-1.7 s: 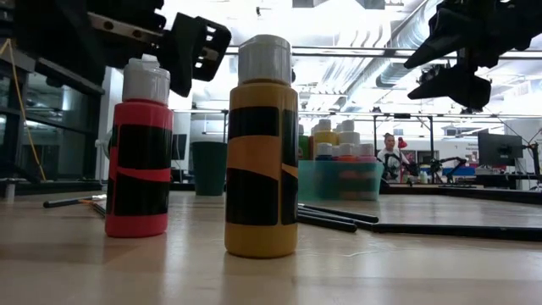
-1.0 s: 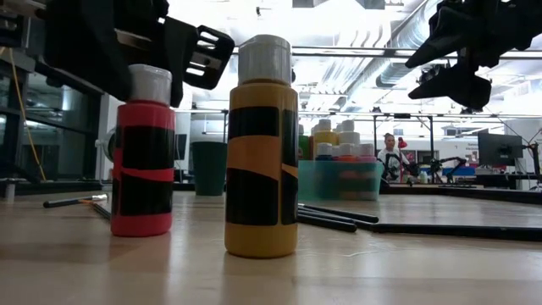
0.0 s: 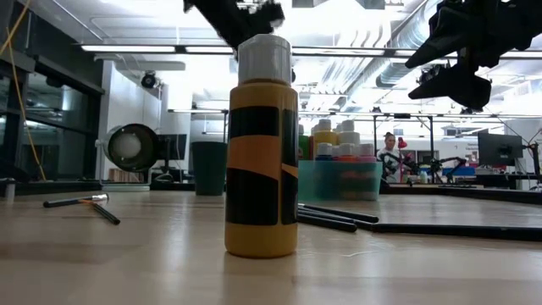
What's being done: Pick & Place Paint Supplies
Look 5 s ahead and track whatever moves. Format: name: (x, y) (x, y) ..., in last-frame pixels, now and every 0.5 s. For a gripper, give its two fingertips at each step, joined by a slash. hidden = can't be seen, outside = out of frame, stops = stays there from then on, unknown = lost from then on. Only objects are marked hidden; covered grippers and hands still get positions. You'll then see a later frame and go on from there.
red paint bottle: hidden hidden hidden (301, 167) (309, 169) (314, 171) stops
robot's left gripper: (282, 84)/(284, 83) (298, 112)/(300, 113) (312, 144)/(313, 145) (320, 144)/(320, 145) (324, 149)/(325, 150) (324, 147)/(326, 149) (308, 113)/(304, 116) (244, 62)/(219, 59) (247, 16)/outside outside (282, 48)/(238, 34)

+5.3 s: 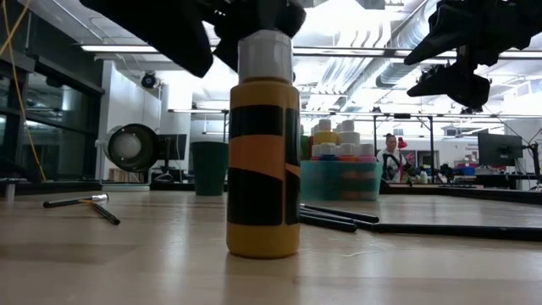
ochre paint bottle: (264, 146) (266, 147) (281, 125) (304, 87) (288, 108) (299, 152) (302, 162) (304, 170) stops
robot's left gripper: (274, 66)/(211, 42) (302, 56)/(247, 31) (288, 53)/(256, 38) (310, 43)/(301, 35) (289, 86)/(291, 86) (300, 122)/(302, 123) (309, 145)/(310, 145) (306, 152)/(308, 151) (307, 153)/(308, 152) (317, 132)/(318, 133) (287, 83)/(278, 84)

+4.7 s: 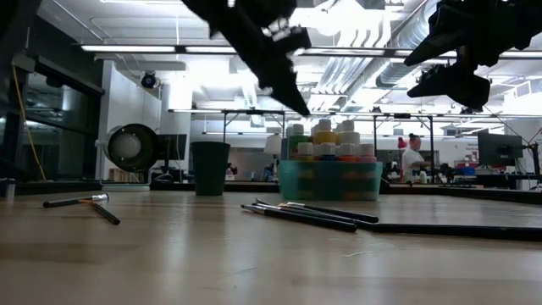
robot's left gripper: (307, 110)/(309, 113) (259, 75)/(231, 73) (101, 46)/outside outside outside outside outside outside outside outside outside

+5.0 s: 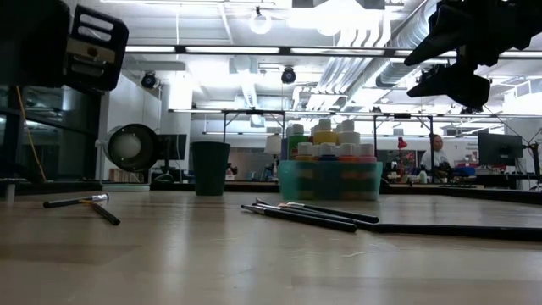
pink paint bottle: hidden (7, 103) (162, 98) (269, 112) (285, 141) (299, 165) (297, 170) stops
robot's left gripper: outside outside (234, 42)/(215, 32) (280, 85)/(283, 84) (300, 116)/(303, 116) (308, 152)/(310, 152) (312, 152)/(314, 152) (312, 153)/(315, 151) (308, 130)/(311, 127) (278, 84)/(276, 80) (235, 37)/(234, 37)
robot's right gripper: (405, 65)/(408, 94) (404, 65)/(408, 94) (404, 65)/(408, 94) (404, 65)/(408, 94) (404, 65)/(407, 94) (404, 65)/(407, 94) (405, 65)/(408, 94) (404, 65)/(408, 94) (404, 65)/(408, 94) (398, 50)/(400, 81) outside/(383, 32)

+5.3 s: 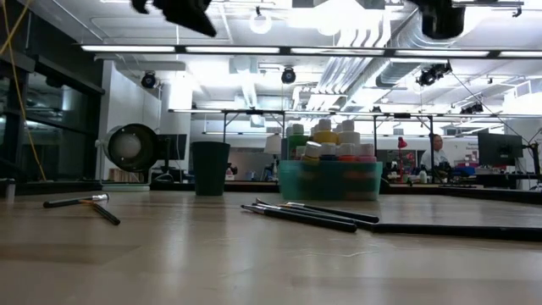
black paintbrush with gold ferrule: (495, 233) (495, 233) (495, 233) (495, 233) (495, 233) (495, 233) (495, 233) (495, 233) (490, 219) (452, 146) (353, 47)
black paintbrush with silver ferrule: (330, 212) (330, 212) (330, 212) (330, 212) (330, 212) (330, 212) (330, 212) (330, 212) (343, 210) (366, 206) (373, 205)
robot's left gripper: (216, 35)/(216, 35) (167, 21)/(167, 21) (157, 19)/(157, 19) (157, 19)/(157, 19) (157, 20)/(157, 20) (157, 20)/(157, 20) (157, 20)/(157, 20) (157, 20)/(157, 20) (157, 20)/(157, 20) (160, 17)/(159, 16) outside

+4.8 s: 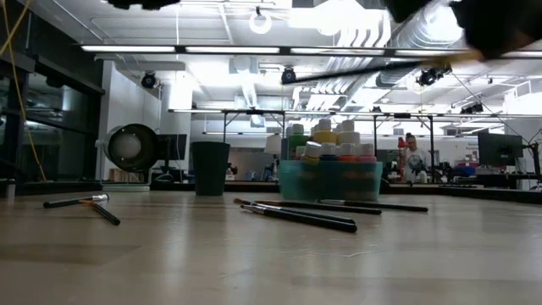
black paintbrush with gold ferrule: (406, 65) (272, 20) (219, 5) (218, 10) (215, 16) (216, 23) (208, 57) (211, 72) (219, 91) (226, 106) (229, 130)
robot's left gripper: (180, 1)/outside outside outside/(194, 19) (231, 15)/(219, 38) (227, 18)/(225, 21) (227, 25)/(226, 27) (220, 61)/(219, 62) (224, 76)/(224, 76) (233, 86)/(233, 86) (240, 99)/(240, 98) (237, 116)/(238, 115)
robot's right gripper: (506, 54)/(507, 55) outside outside outside outside outside (267, 16)/(277, 34) (289, 10)/(298, 26) (288, 13)/(298, 28) (289, 7)/(299, 22) (290, 4)/(299, 20)

